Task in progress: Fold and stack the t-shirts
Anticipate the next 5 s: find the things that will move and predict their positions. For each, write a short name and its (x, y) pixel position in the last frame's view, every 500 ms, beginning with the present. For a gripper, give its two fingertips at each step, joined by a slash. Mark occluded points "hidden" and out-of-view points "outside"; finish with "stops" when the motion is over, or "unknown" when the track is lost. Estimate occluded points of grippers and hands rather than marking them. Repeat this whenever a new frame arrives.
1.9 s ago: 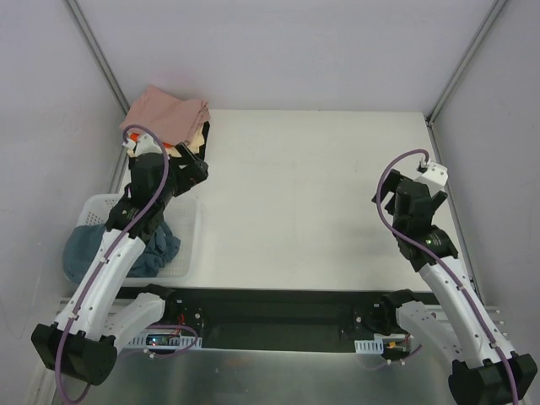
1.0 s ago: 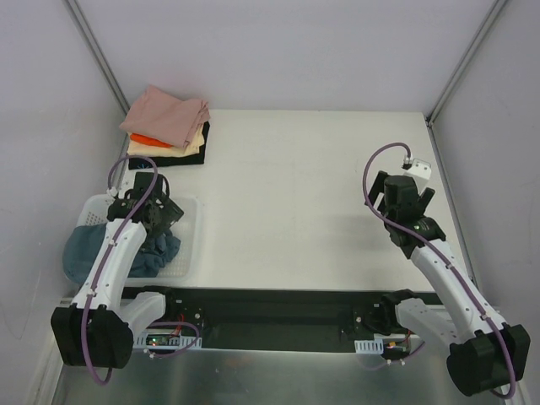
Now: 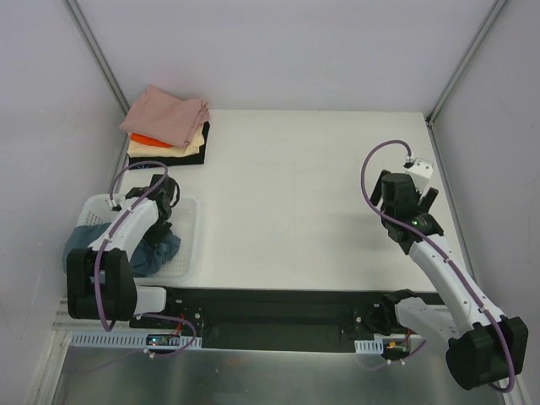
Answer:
blue-grey t-shirt: (120, 251) (118, 226) (194, 197) (270, 168) (307, 170) (294, 188) stops
robot's left gripper: (152, 246)/(152, 245) (134, 184)/(135, 183) (164, 77)/(165, 76) (277, 60)/(278, 59) (287, 125)/(291, 124) (237, 166)/(265, 161) (230, 154)/(255, 146) (256, 138)/(279, 137) (270, 151)/(278, 152) (271, 161)/(272, 161) (267, 155)/(267, 155)
robot's right gripper: (384, 193)/(415, 205) (387, 193)/(417, 205) (388, 191)/(419, 204) (393, 192)/(423, 207) (395, 197)/(425, 212) (373, 197)/(403, 207) (342, 177)/(369, 188) (324, 174)/(347, 187) (319, 172)/(340, 186) (318, 170)/(336, 183) (330, 173)/(330, 173)

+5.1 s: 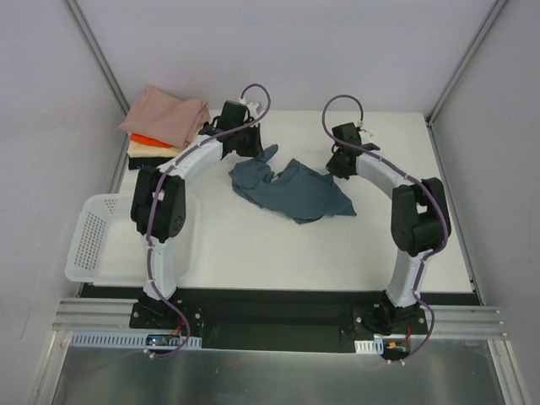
blue-grey t-shirt: (292, 188) (309, 178) (292, 184) (302, 192) (306, 140) (312, 188) (308, 222) (309, 222) (316, 221) (326, 219) (336, 217)
robot's left gripper: (264, 154)/(265, 154) (238, 131)/(239, 131) (165, 126)/(166, 126) (173, 95)/(174, 94) (182, 43)/(183, 43) (203, 151)/(207, 150) (232, 164)/(258, 158) (248, 217)/(273, 213) (248, 210)/(272, 202) (273, 160)/(295, 154) (278, 192)/(304, 193)
robot's right gripper: (333, 171)/(333, 171) (368, 138)/(369, 138) (449, 137)/(449, 137) (456, 116)/(456, 116) (462, 68)/(462, 68) (429, 178)/(440, 181) (390, 188)/(421, 195) (345, 182)/(369, 191) (368, 188)/(388, 205) (377, 222)/(394, 244) (384, 203)/(407, 222)

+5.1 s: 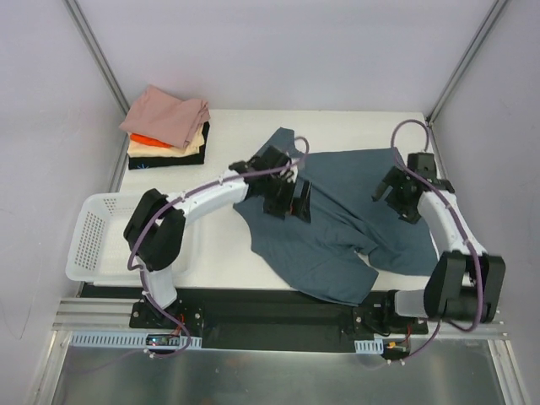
blue-grey t-shirt: (338, 217) (336, 216) (327, 212) (323, 211) (318, 215) (310, 225) stops
robot's left gripper: (285, 216)/(309, 219) (270, 239)/(294, 233) (246, 190)/(269, 180) (254, 197)/(281, 193) (247, 236)/(272, 230) (240, 237)/(266, 232) (281, 154)/(305, 157) (270, 142)/(285, 163) (272, 139)/(284, 160) (274, 139)/(282, 152) (275, 142)/(276, 143)
robot's right gripper: (375, 200)/(399, 216) (347, 204)/(372, 214) (347, 213)/(372, 225) (352, 209)/(377, 221) (346, 227)/(372, 237) (345, 230)/(371, 240) (347, 214)/(374, 224) (347, 219)/(373, 228) stops

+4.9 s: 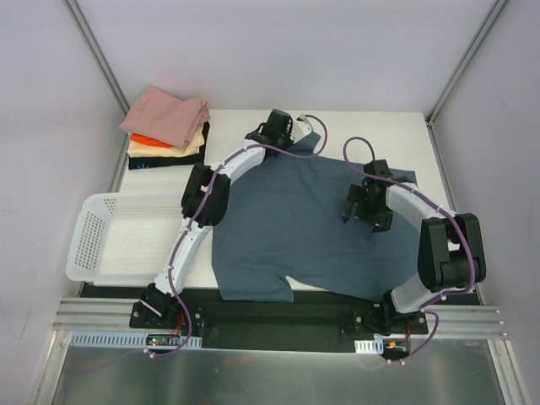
blue-grey t-shirt: (310, 224) (305, 221) (304, 219) (304, 218) (305, 216) (307, 210) (309, 198) stops
robot's left gripper: (277, 144)/(278, 145) (255, 126)/(255, 127) (238, 121)/(258, 136) (232, 118)/(258, 129) (244, 166)/(269, 168) (246, 177)/(270, 174) (247, 158)/(269, 152) (244, 149)/(266, 141) (244, 231)/(272, 231) (238, 285)/(259, 285) (238, 292)/(257, 292)
robot's right gripper: (346, 221)/(372, 230) (346, 217)/(373, 226) (348, 216)/(375, 224) (360, 211)/(387, 221) (370, 212)/(395, 225) (372, 200)/(396, 212) (374, 178)/(397, 190) (376, 171)/(399, 185) (381, 202)/(404, 219) (379, 198)/(402, 215) (378, 199)/(400, 216)

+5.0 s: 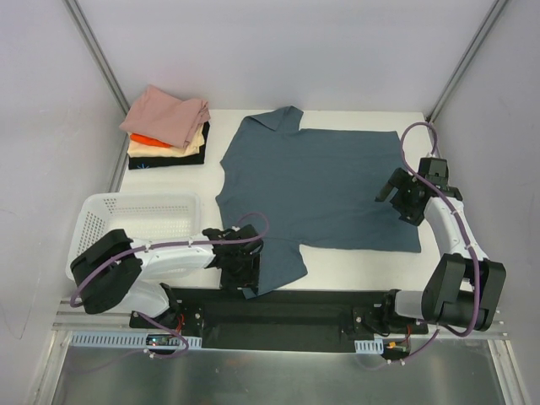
blue-grey t-shirt: (309, 194) (309, 194) (309, 194) (309, 194) (309, 194) (309, 194) (308, 196) (306, 199) (307, 199) (311, 191) (312, 183)
robot's left gripper: (239, 293)/(257, 293) (245, 294)/(257, 294) (256, 284)/(257, 284) (255, 280)/(255, 280) (254, 277)/(255, 277) (254, 275)/(255, 275) (251, 280)/(251, 280) (245, 294)/(246, 294) (256, 274)/(256, 274) (257, 240)/(258, 240) (256, 209)/(256, 209)
robot's right gripper: (377, 199)/(400, 216) (374, 199)/(396, 216) (374, 200)/(397, 217) (395, 231)/(413, 255) (399, 244)/(408, 263) (403, 249)/(403, 249) (401, 246)/(401, 246) (397, 262)/(397, 262) (394, 256)/(394, 256) (399, 235)/(399, 235) (402, 218)/(402, 218)

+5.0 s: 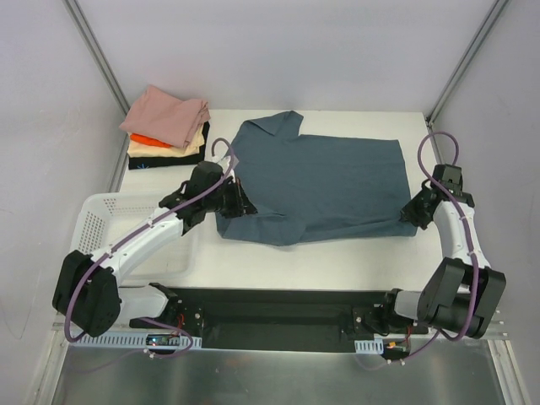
blue-grey t-shirt: (311, 183) (314, 179) (314, 177) (314, 177) (314, 177) (312, 190) (310, 199) (309, 207) stops
robot's left gripper: (256, 210)/(257, 210) (253, 190)/(253, 190) (253, 168)/(254, 168) (238, 160)/(261, 155) (247, 189)/(269, 183) (242, 215)/(264, 207) (233, 248)/(256, 240) (238, 222)/(262, 218) stops
robot's right gripper: (402, 219)/(402, 219) (405, 208)/(405, 208) (406, 201)/(406, 201) (397, 184)/(419, 201) (361, 198)/(384, 213) (358, 211)/(381, 226) (367, 235)/(390, 252) (388, 227)/(410, 246) (404, 238)/(410, 244) (411, 240)/(411, 240) (415, 232)/(416, 233)

